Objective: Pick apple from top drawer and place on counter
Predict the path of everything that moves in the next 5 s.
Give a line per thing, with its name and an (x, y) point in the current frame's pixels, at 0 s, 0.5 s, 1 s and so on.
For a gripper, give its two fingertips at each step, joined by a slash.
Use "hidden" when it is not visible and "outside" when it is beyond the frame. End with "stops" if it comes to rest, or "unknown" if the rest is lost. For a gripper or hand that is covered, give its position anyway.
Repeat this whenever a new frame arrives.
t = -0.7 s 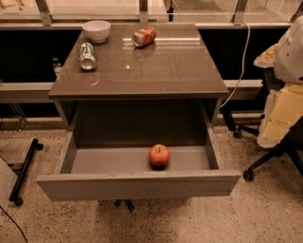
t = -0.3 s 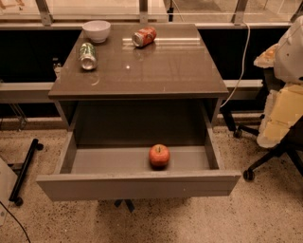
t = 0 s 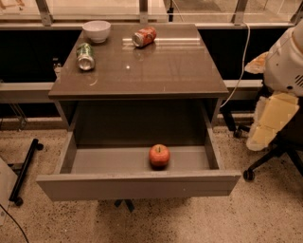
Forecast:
robot gripper: (253, 147)/(245, 69) (235, 149)/(229, 78) (226, 151)/(219, 86) (218, 154)/(212, 93) (204, 161)/(203, 103) (194, 164)/(196, 113) (183, 164)/(189, 119) (173, 163)/(182, 122) (165, 162)/(177, 125) (158, 164)/(171, 131) (151, 164)/(162, 140)

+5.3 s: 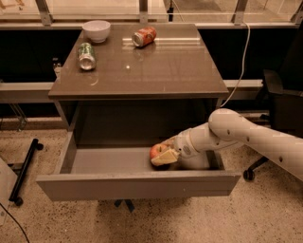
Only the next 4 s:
red apple: (160, 155) (163, 152) (170, 141) (181, 116) (191, 90) (196, 71) (194, 65) (187, 70) (185, 72)
robot gripper: (153, 162)/(158, 145) (156, 159)/(162, 142) (164, 149)/(168, 131) (174, 123)/(178, 106) (185, 97)/(187, 80) (190, 77)/(193, 62) (185, 69)/(190, 57) (177, 72)/(183, 62) (175, 73)/(181, 63)

